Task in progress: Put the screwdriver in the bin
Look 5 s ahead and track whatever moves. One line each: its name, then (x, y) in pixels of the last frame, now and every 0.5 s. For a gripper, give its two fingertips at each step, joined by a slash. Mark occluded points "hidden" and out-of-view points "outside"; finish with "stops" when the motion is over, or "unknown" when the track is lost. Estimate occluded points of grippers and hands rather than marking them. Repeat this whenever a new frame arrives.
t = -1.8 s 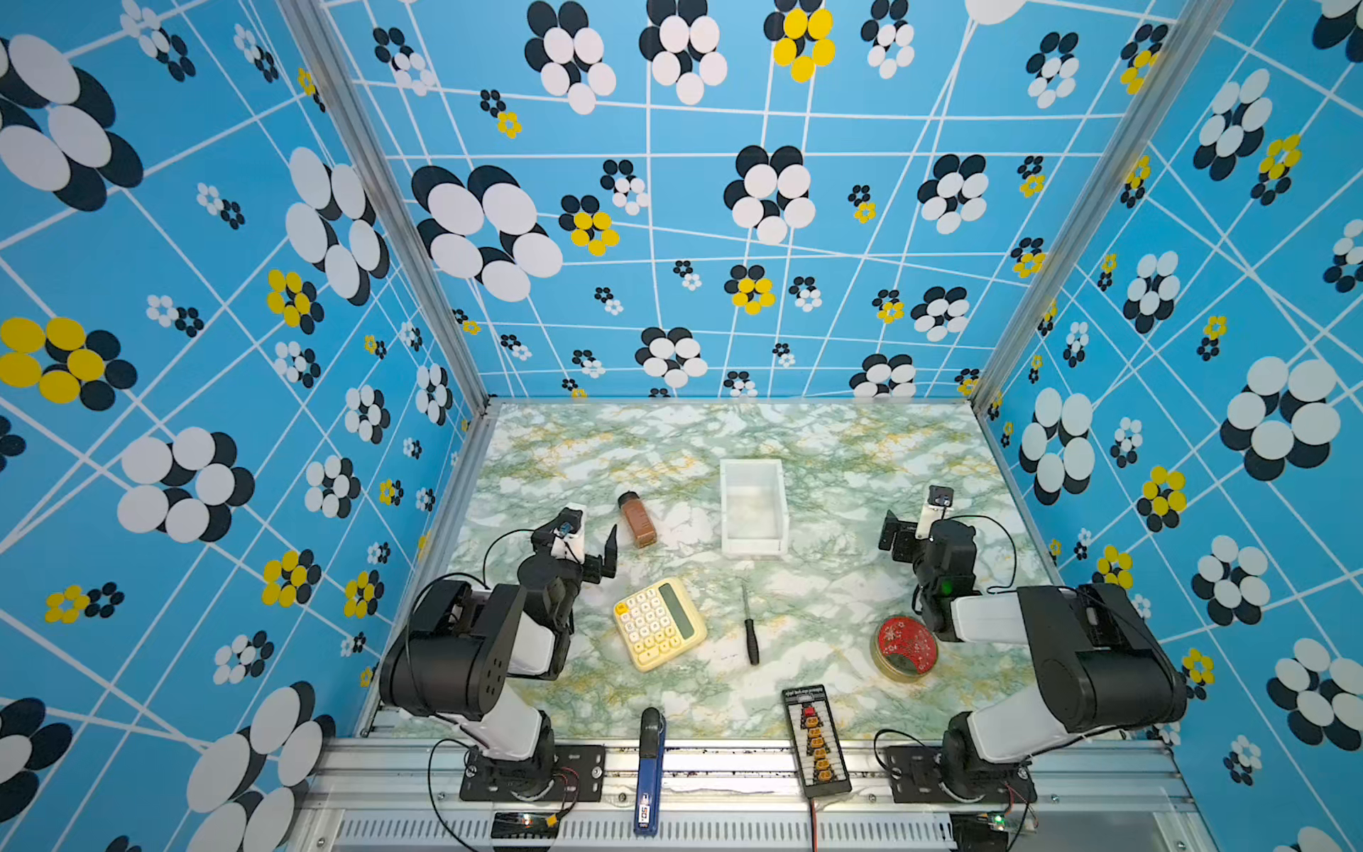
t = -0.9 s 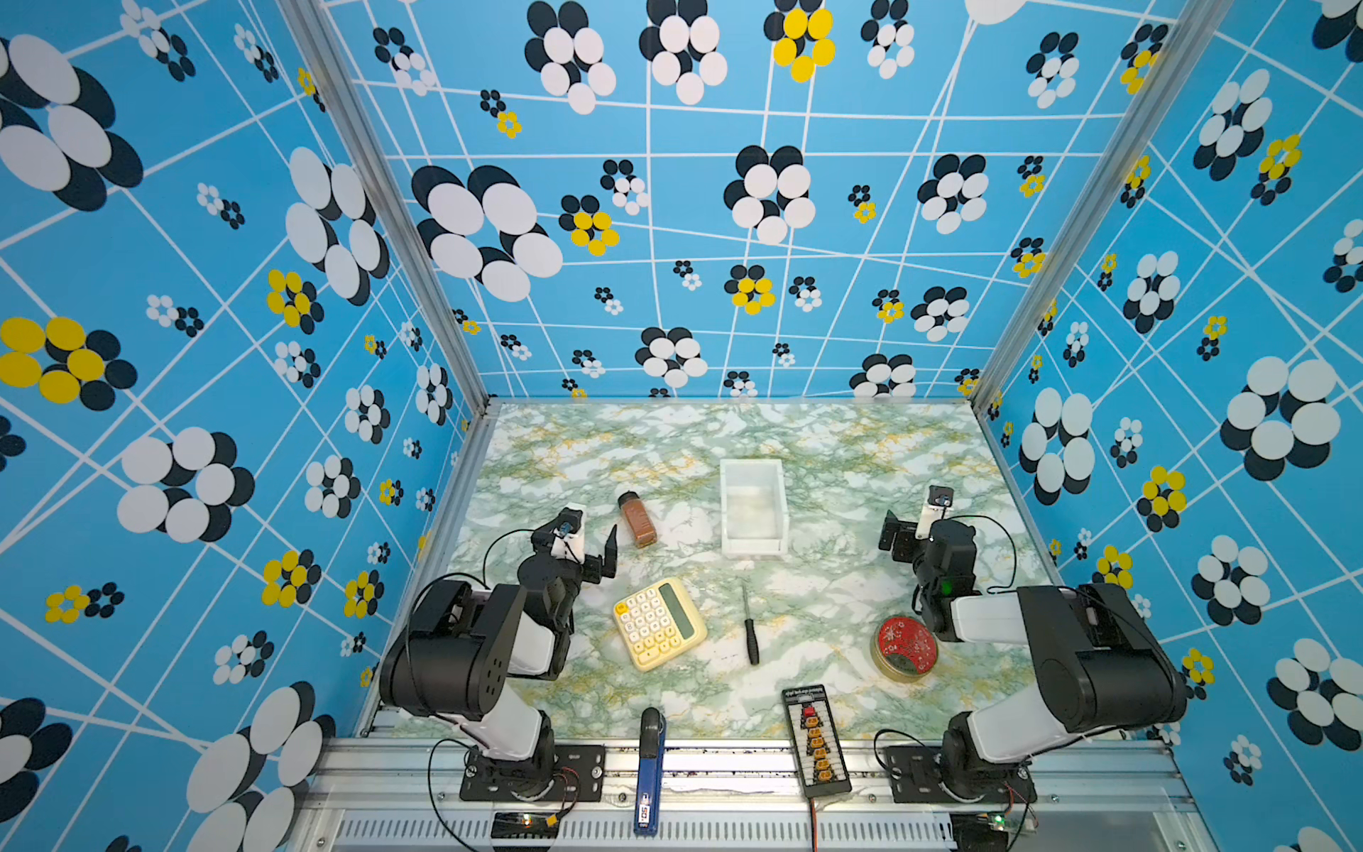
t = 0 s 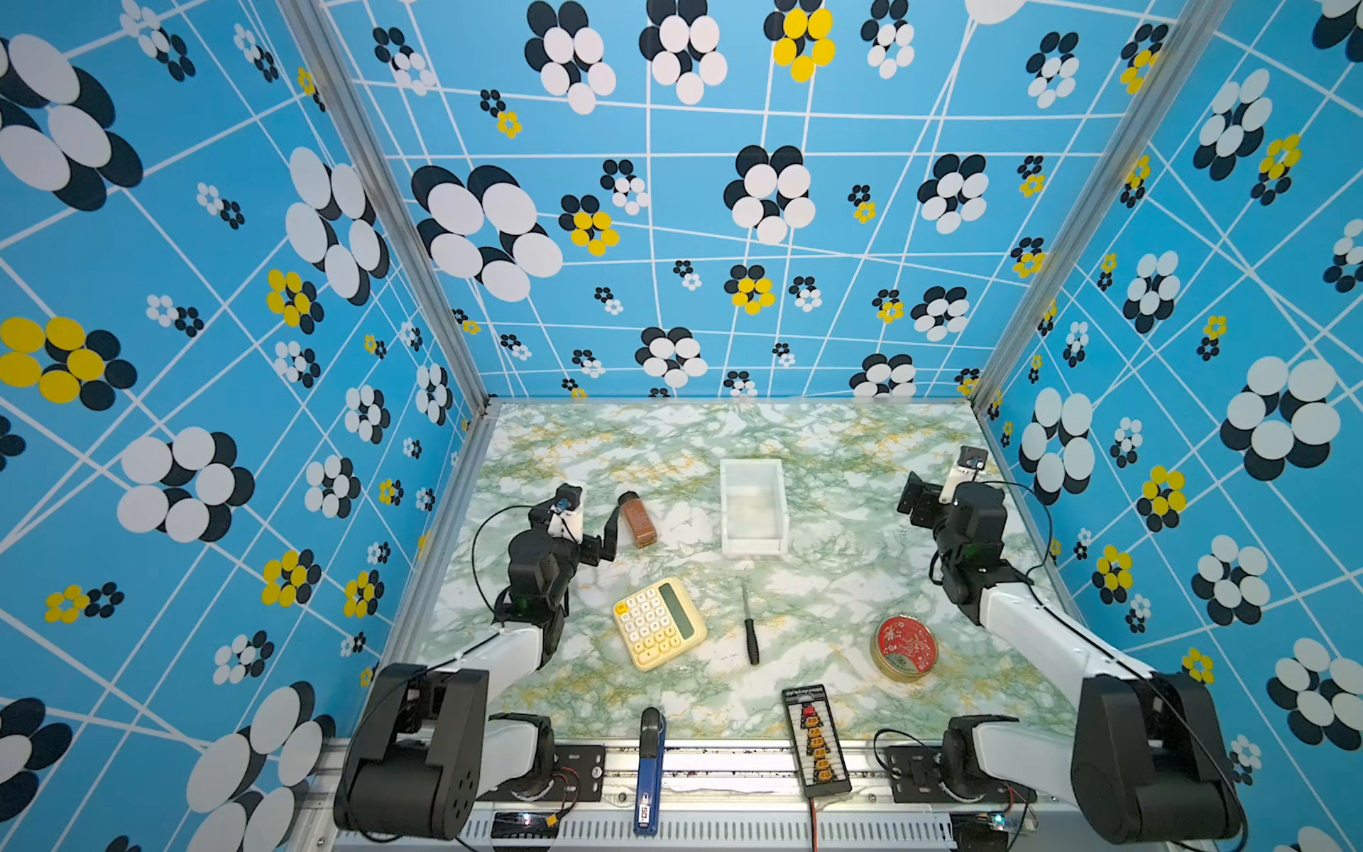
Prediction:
black-handled screwdriver: (750, 628) (750, 628) (750, 628) hidden hidden hidden hidden hidden (762, 511) hidden hidden
left gripper: (579, 501)/(620, 505) (597, 491)/(633, 500) (610, 484)/(643, 495) (616, 480)/(648, 491) stops
right gripper: (911, 473)/(950, 473) (823, 538)/(862, 535) (760, 598)/(796, 591) (740, 635)/(773, 628) (736, 647)/(768, 641) (739, 649)/(761, 644) (748, 651)/(762, 647) (758, 630)/(771, 626) (762, 557)/(775, 554) (750, 514)/(763, 512) (737, 507)/(750, 505)

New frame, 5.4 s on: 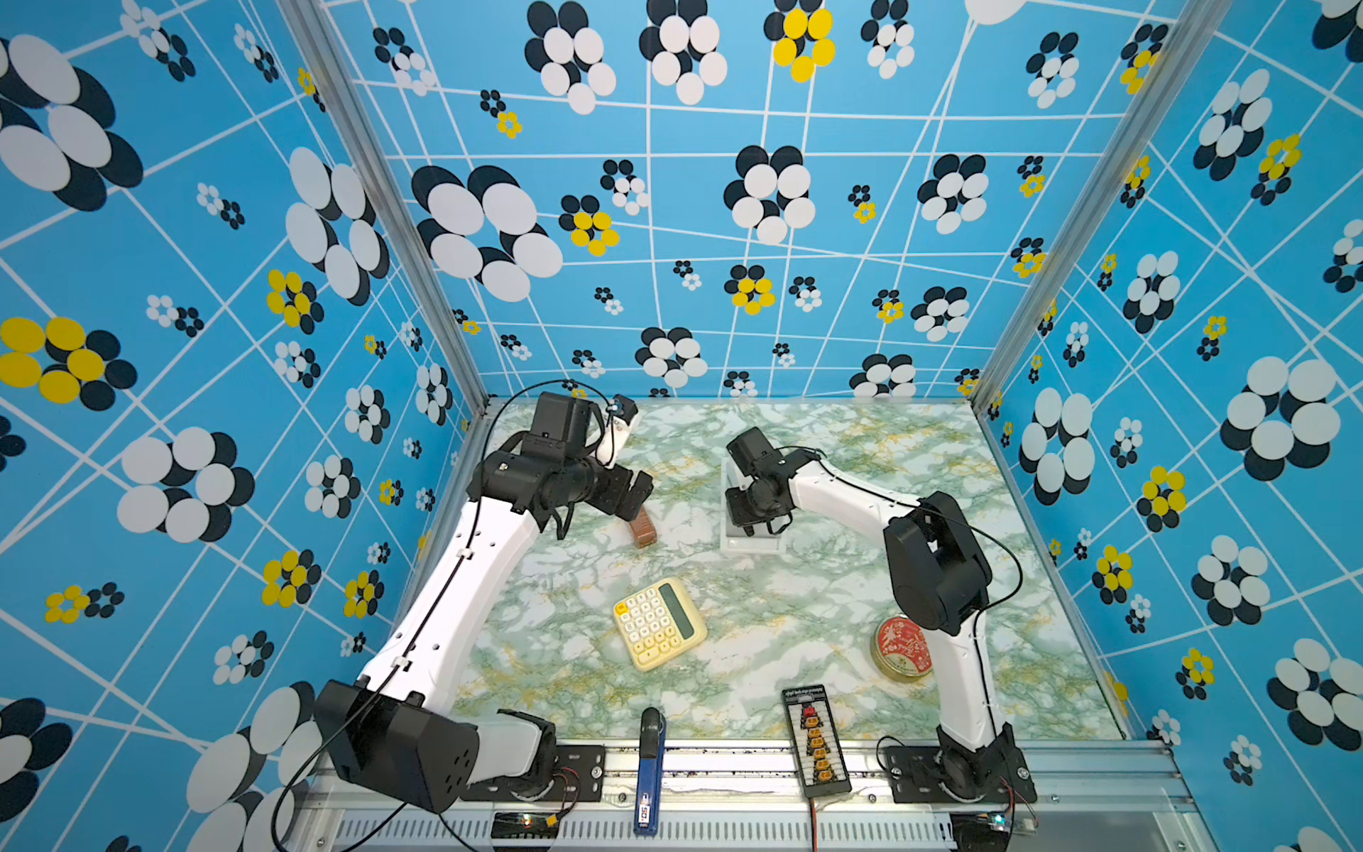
left gripper: (618, 471)/(652, 481) (618, 471)/(652, 481) (619, 471)/(653, 481) (596, 471)/(631, 479) (549, 492)/(589, 494) (547, 524)/(589, 525) (551, 520)/(592, 520) (554, 516)/(594, 516) (556, 522)/(597, 522) (567, 522)/(607, 524) (577, 522)/(616, 528)
right gripper: (733, 511)/(745, 509) (729, 509)/(753, 505) (760, 488)/(794, 485) (847, 490)/(883, 489) (909, 505)/(946, 508) (910, 517)/(948, 518) (897, 515)/(935, 515) stops

